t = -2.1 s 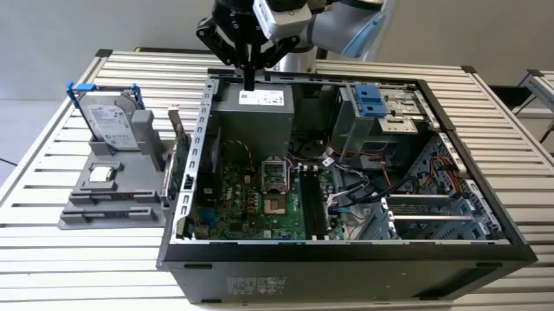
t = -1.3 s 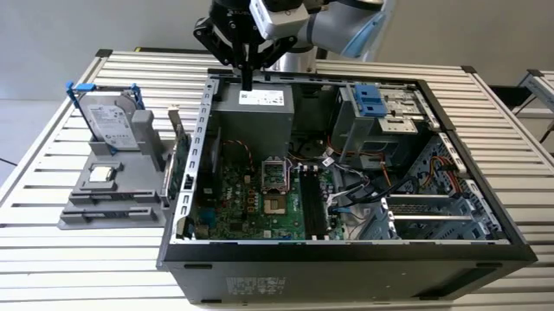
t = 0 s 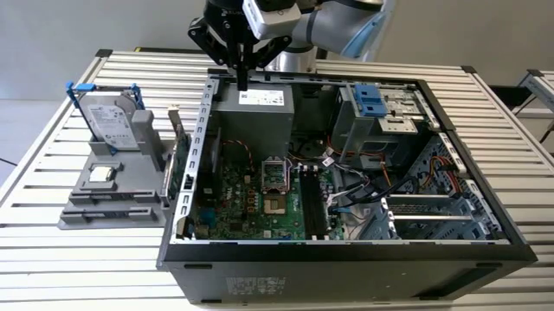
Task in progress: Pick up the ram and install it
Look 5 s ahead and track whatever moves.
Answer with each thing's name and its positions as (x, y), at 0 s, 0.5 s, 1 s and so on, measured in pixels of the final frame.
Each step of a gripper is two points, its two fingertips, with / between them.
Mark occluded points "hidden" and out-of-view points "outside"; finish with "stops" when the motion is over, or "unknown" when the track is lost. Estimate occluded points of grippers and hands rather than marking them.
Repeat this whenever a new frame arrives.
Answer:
gripper: (244, 87)/(244, 87) (243, 87)/(243, 87) (242, 88)/(242, 88) (241, 88)/(241, 88) (239, 88)/(239, 88) (237, 88)/(237, 88) (236, 88)/(236, 88) stops

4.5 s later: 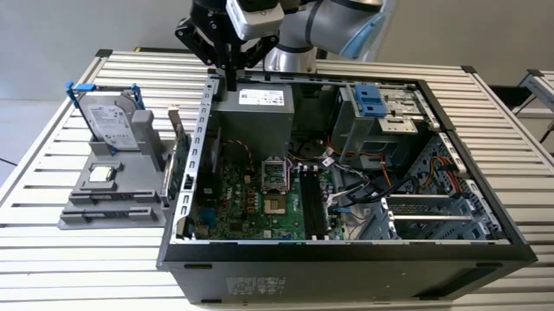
gripper: (234, 88)/(234, 88) (232, 88)/(232, 88) (231, 88)/(231, 88) (229, 88)/(229, 88) (229, 88)/(229, 88) (227, 88)/(227, 88) (226, 88)/(226, 88) (226, 88)/(226, 88) (221, 87)/(221, 87) (217, 87)/(217, 87) (210, 87)/(210, 87)

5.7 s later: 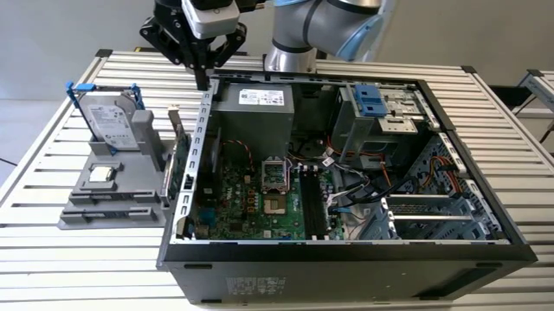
gripper: (205, 87)/(205, 87) (202, 87)/(202, 87) (199, 87)/(199, 87) (196, 87)/(196, 87) (193, 87)/(193, 87) (190, 87)/(190, 87) (187, 87)/(187, 87) (184, 87)/(184, 87) (181, 87)/(181, 87) (178, 87)/(178, 87) (176, 87)/(176, 87)

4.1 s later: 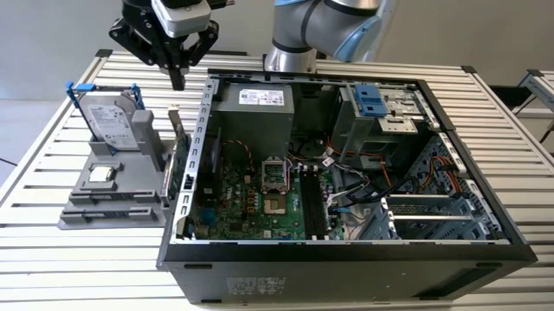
gripper: (181, 87)/(181, 87) (178, 87)/(178, 87) (175, 87)/(175, 87) (172, 87)/(172, 87) (170, 87)/(170, 87) (168, 87)/(168, 87) (164, 86)/(164, 86) (159, 86)/(159, 86) (153, 86)/(153, 86) (148, 86)/(148, 86) (143, 86)/(143, 86)

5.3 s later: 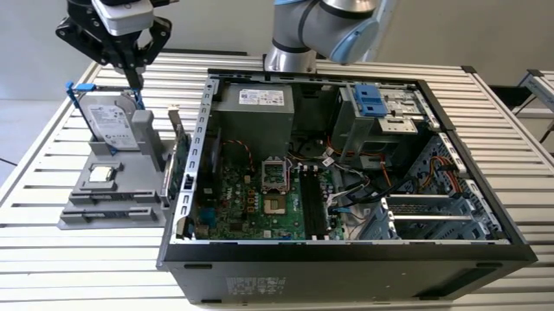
gripper: (138, 86)/(138, 86) (130, 86)/(130, 86) (124, 86)/(124, 86) (118, 85)/(118, 85) (115, 85)/(115, 85) (112, 85)/(112, 85) (110, 85)/(110, 85) (108, 85)/(108, 85) (104, 85)/(104, 85) (102, 85)/(102, 85) (99, 85)/(99, 85)

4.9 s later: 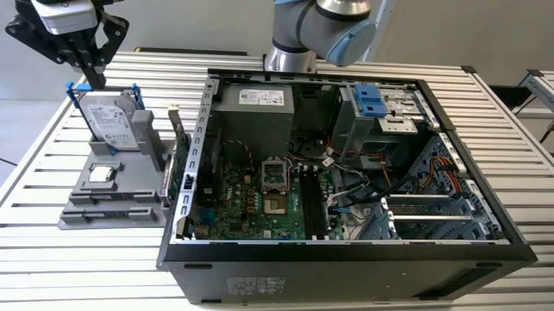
gripper: (100, 85)/(100, 85) (95, 85)/(95, 85) (90, 85)/(90, 85) (86, 85)/(86, 85) (81, 85)/(81, 85) (78, 85)/(78, 85) (78, 85)/(78, 85) (78, 85)/(78, 85) (77, 88)/(77, 88) (76, 90)/(76, 90) (75, 92)/(75, 92)

